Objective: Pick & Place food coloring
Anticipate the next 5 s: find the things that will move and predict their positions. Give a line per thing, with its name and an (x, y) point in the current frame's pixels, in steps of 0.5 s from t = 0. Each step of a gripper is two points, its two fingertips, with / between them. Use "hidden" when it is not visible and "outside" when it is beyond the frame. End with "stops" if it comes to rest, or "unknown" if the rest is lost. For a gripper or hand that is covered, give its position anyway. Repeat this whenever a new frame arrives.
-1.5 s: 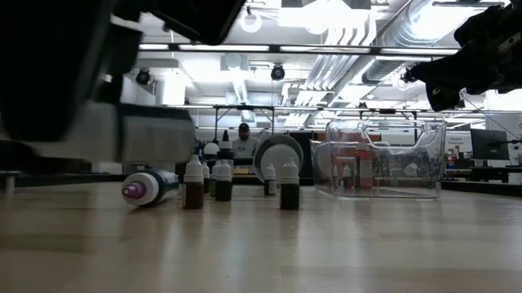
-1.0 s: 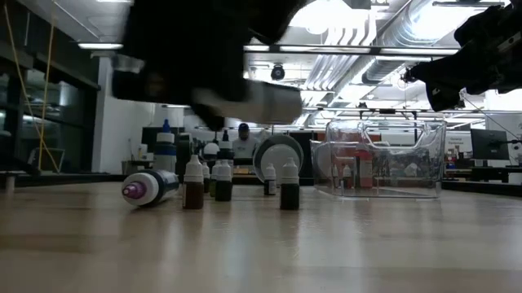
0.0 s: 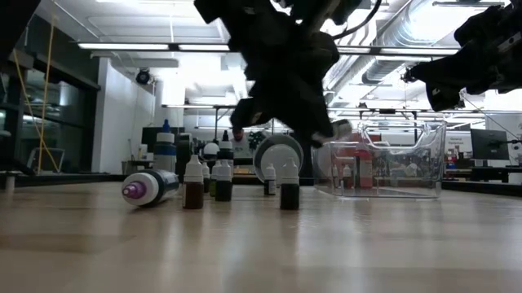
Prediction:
large white squeeze bottle with dark label: (330, 132) (303, 109) (276, 87) (254, 69) hidden hidden (359, 4) (338, 24) (327, 38) (326, 45) (326, 53)
robot's left gripper: (317, 137)/(322, 133) (317, 115)/(321, 111) (284, 79)/(287, 75) (224, 71)/(225, 67) (201, 71)/(202, 68) (294, 32)/(297, 26) (357, 3)/outside (328, 22)/(332, 18) (326, 35)/(330, 33) (327, 41)/(331, 39) (325, 52)/(328, 50)
robot's right gripper: (410, 74)/(410, 74) (411, 74)/(410, 74) (411, 74)/(411, 74) (411, 74)/(410, 74) (412, 67)/(412, 67) (412, 76)/(411, 77) (415, 74)/(414, 75) (418, 66)/(417, 66) (361, 66)/(360, 67) (340, 70)/(338, 69) (338, 49)/(332, 50)

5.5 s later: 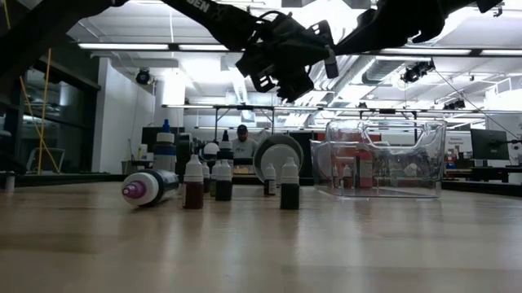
large white squeeze bottle with dark label: (329, 53) (325, 58) (333, 38) (331, 46) (334, 59) (334, 59) (337, 68) (342, 73) (348, 69) (354, 78) (359, 94)
robot's left gripper: (329, 47)/(332, 45) (328, 48)/(332, 45) (332, 37)/(335, 34) (331, 44)/(335, 41) (333, 55)/(337, 53) (333, 55)/(337, 52) (334, 65)/(341, 56) (336, 87)/(346, 66) (303, 91)/(315, 74) (270, 8)/outside outside
robot's right gripper: (336, 54)/(329, 55) (329, 67)/(324, 67) (336, 85)/(331, 85) (332, 76)/(326, 77) (330, 66)/(324, 69) (331, 69)/(328, 70) (333, 76)/(331, 77) (338, 88)/(337, 89) (344, 70)/(344, 72) (346, 79)/(349, 81) (348, 98)/(352, 100)

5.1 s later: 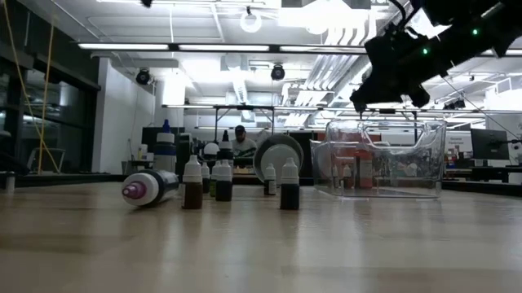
large white squeeze bottle with dark label: (360, 97) (367, 114) (361, 122) (350, 131) (340, 144) (334, 165) (327, 186) stops
robot's left gripper: outside outside (168, 2)/outside (169, 0)/outside (168, 3)/outside (169, 2)/outside (169, 2)/outside (168, 2)/outside (168, 2)/outside (168, 2)/outside (167, 6)/outside
robot's right gripper: (350, 101)/(353, 103) (361, 117)/(365, 119) (350, 127)/(353, 129) (336, 136)/(339, 138) (327, 133)/(330, 134) (323, 131)/(330, 135) (322, 131)/(328, 135) (329, 86)/(333, 91) (372, 56)/(372, 56) (412, 47)/(412, 47) (425, 55)/(425, 55)

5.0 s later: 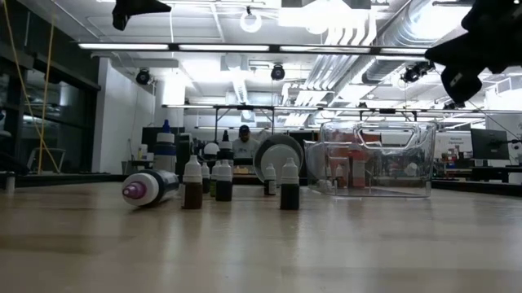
large squeeze bottle with purple cap: (152, 187) (152, 187) (152, 187) (152, 187) (152, 187) (152, 187) (152, 187) (152, 187) (152, 187) (152, 187) (163, 188)
robot's left gripper: (167, 6)/outside (164, 12)/outside (161, 19)/(167, 4) (160, 18)/outside (148, 23)/(138, 6) (162, 53)/(144, 46) (156, 69)/(125, 77) (171, 116)/(136, 129) (163, 129)/(128, 142) (166, 148)/(130, 160) (163, 170)/(126, 181)
robot's right gripper: (425, 55)/(425, 55) (421, 51)/(421, 51) (417, 63)/(417, 63) (407, 78)/(407, 78) stops

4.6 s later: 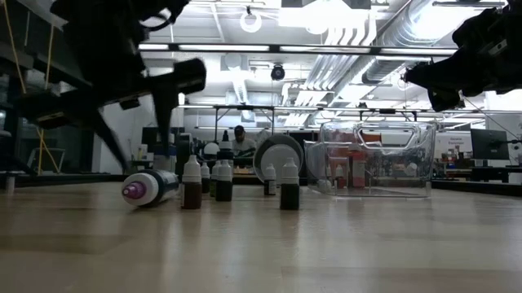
large squeeze bottle with purple cap: (152, 187) (165, 188) (162, 188) (139, 188) (140, 188) (159, 127) (181, 50) hidden hidden hidden hidden
small brown dropper bottle with white cap: (192, 184) (199, 184) (206, 184) stops
robot's left gripper: (166, 152)/(129, 163) (167, 173)/(130, 185) (174, 175)/(109, 193) (156, 195)/(101, 207) (144, 197)/(111, 203) (152, 190)/(122, 196) (161, 98)/(122, 85) outside outside outside outside
robot's right gripper: (405, 79)/(405, 79) (405, 80)/(405, 80) (405, 80)/(405, 80) (405, 80)/(405, 80) (405, 80)/(405, 80) (405, 80)/(405, 80) (405, 80)/(405, 80) (405, 80)/(405, 80) (405, 81)/(405, 81) (405, 72)/(405, 72) (413, 12)/(413, 12)

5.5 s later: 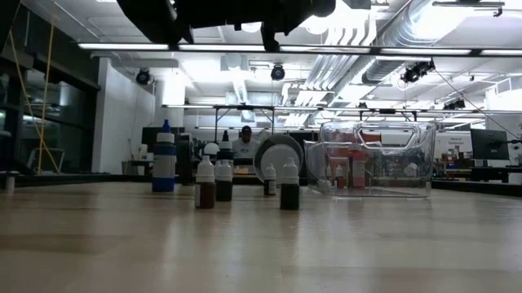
large squeeze bottle with purple cap: (323, 2) (326, 5) (329, 6) (333, 2) (333, 2) (333, 3) (332, 4) (332, 5) (333, 5) stops
robot's left gripper: outside outside (338, 5)/outside (342, 0)/outside (342, 0)/outside (342, 1)/outside (342, 4)/outside (342, 7)/outside (336, 21)/(350, 0) (277, 63)/(295, 62) (217, 51)/(227, 43)

